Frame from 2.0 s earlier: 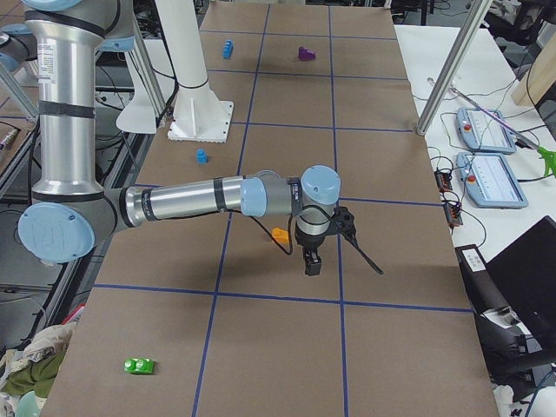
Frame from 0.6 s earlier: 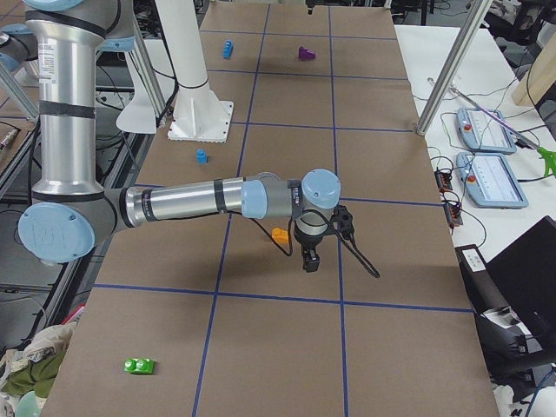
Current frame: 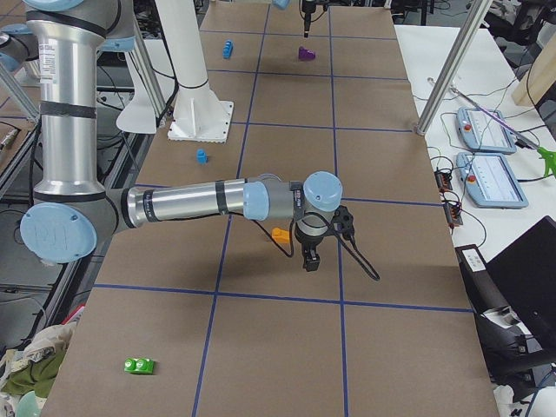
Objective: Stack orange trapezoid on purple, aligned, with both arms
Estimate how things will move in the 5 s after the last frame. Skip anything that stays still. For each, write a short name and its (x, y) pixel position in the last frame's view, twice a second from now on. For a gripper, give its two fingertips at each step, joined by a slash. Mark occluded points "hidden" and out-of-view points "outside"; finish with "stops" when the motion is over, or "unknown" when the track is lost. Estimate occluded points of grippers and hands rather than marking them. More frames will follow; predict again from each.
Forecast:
purple trapezoid block: (306, 54) (306, 54) (306, 54) (306, 55) (311, 60) (314, 69) (308, 98) (309, 107) (310, 116) (311, 123) (312, 123)
robot's left gripper: (304, 35)/(304, 42) (298, 47)/(298, 54) (302, 53)/(302, 60) (303, 55)/(303, 61) (308, 55)/(308, 58) (310, 71)/(311, 74) (304, 102)/(304, 106) (307, 120)/(307, 125) stops

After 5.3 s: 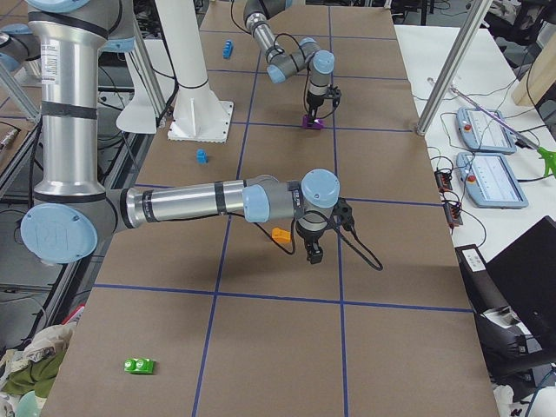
orange trapezoid block: (281, 235) (281, 235) (281, 235) (281, 235) (281, 235) (281, 235) (281, 235) (281, 235) (281, 235) (287, 226) (296, 214)
robot's left gripper: (309, 122)/(309, 127) (309, 122)/(309, 127) (309, 122)/(309, 127) (309, 122)/(308, 127) (311, 115)/(310, 128) (314, 93)/(314, 104) (310, 75)/(311, 85) stops
robot's right gripper: (301, 231)/(311, 258) (301, 231)/(310, 258) (301, 231)/(310, 257) (301, 231)/(310, 257) (301, 230)/(311, 257) (303, 227)/(309, 253) (298, 223)/(299, 248) (289, 221)/(290, 243) (283, 222)/(284, 244) (278, 229)/(279, 243) (280, 226)/(281, 234)

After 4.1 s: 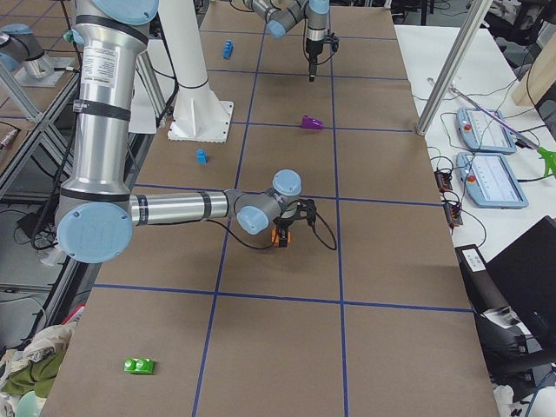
orange trapezoid block: (281, 235) (289, 223) (298, 210) (304, 182) (308, 147) (312, 112) (312, 109) (311, 112) stops
robot's left gripper: (310, 74)/(311, 83) (310, 74)/(311, 83) (311, 69)/(311, 79) (312, 56)/(310, 65) (312, 52)/(309, 61) stops
robot's right gripper: (281, 223)/(282, 245) (277, 232)/(278, 242) (286, 218)/(287, 226) (319, 164)/(320, 171) (316, 114)/(316, 120) (309, 107)/(309, 112) (309, 112)/(309, 117) (307, 113)/(307, 118) stops

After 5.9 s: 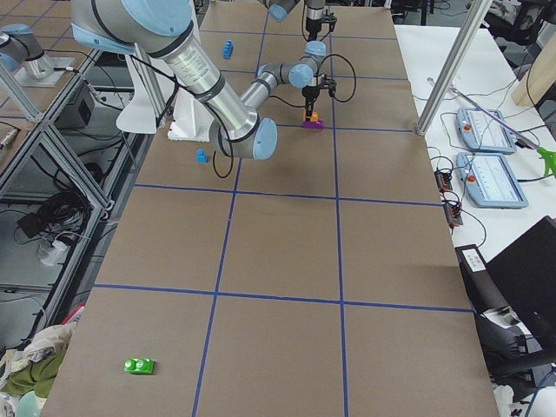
robot's left gripper: (312, 51)/(308, 60) (311, 51)/(308, 59) (311, 50)/(308, 59) (311, 50)/(308, 59) (314, 44)/(311, 52) (317, 22)/(314, 30) (318, 3)/(314, 10) outside/(312, 2) outside/(309, 2) stops
robot's right gripper: (307, 117)/(307, 121) (307, 117)/(307, 122) (307, 116)/(307, 123) (309, 107)/(309, 120) (313, 112)/(312, 127) (324, 159)/(325, 178) (321, 218)/(326, 244) (317, 249)/(321, 278) (316, 254)/(320, 283) (310, 258)/(312, 288) (310, 258)/(312, 287)

